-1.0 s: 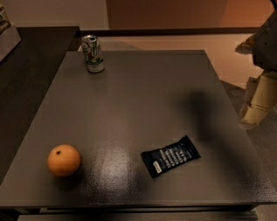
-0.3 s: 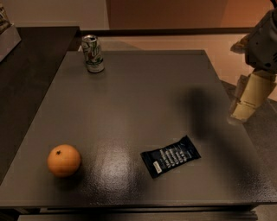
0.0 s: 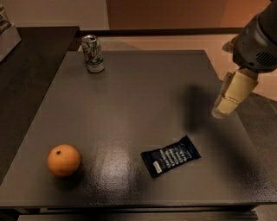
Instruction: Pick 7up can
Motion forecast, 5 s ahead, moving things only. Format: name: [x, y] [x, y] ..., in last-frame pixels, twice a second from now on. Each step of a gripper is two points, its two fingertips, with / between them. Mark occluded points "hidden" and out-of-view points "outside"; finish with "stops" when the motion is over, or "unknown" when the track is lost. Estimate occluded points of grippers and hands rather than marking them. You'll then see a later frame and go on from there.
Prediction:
robot gripper: [217, 114]/[224, 47] [196, 103]/[209, 42] [175, 92]/[193, 36] [155, 82]/[177, 33] [135, 76]/[161, 34] [122, 73]/[148, 34] [108, 70]/[135, 35] [99, 66]/[126, 35] [97, 65]/[123, 35] [90, 68]/[117, 40] [86, 69]/[111, 42]

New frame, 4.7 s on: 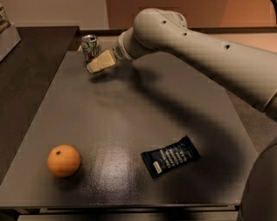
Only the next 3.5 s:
green and silver 7up can: [93, 54] [93, 54] [93, 54] [93, 54] [93, 54] [93, 51] [92, 45] [90, 40]
robot gripper: [89, 69]/[115, 41] [84, 69]/[109, 42] [81, 66]/[105, 41] [79, 62]/[102, 39] [77, 57]/[99, 37] [80, 52]/[95, 40] [80, 46]/[93, 36] [78, 41]/[91, 31]

